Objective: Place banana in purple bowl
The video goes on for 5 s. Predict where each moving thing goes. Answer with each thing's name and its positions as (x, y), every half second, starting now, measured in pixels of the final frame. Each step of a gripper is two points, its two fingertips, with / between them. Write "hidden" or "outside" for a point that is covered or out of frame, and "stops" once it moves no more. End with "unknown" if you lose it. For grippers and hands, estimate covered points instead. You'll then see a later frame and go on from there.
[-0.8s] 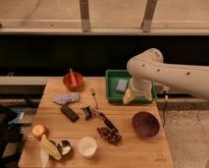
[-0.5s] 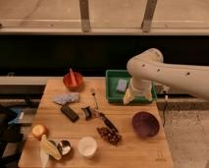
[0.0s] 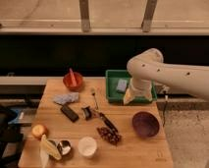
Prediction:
robot's right gripper: (128, 102)/(151, 99) (128, 102)/(151, 99) (128, 102)/(151, 99) (128, 102)/(151, 99) (122, 103)/(144, 98) (94, 110)/(116, 100) (80, 122)/(102, 107) (79, 123)/(100, 108) (56, 134)/(76, 115) (34, 151)/(54, 127) (34, 150)/(54, 127)

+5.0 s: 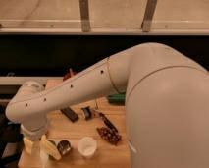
partly peeled banana: (49, 150) (49, 150) (49, 150) (48, 153) (48, 149) (57, 140) (79, 128) (103, 121) (110, 120) (113, 119) (126, 118)
robot's right gripper: (34, 150)/(54, 127) (32, 156)/(51, 132) (35, 158)/(53, 136) (44, 150)/(51, 142) (48, 144)/(49, 142) (55, 133)/(56, 131) (79, 122)/(80, 121) (107, 114)/(108, 113) (114, 112)/(115, 112) (115, 112)/(117, 112) (136, 111)/(138, 111)

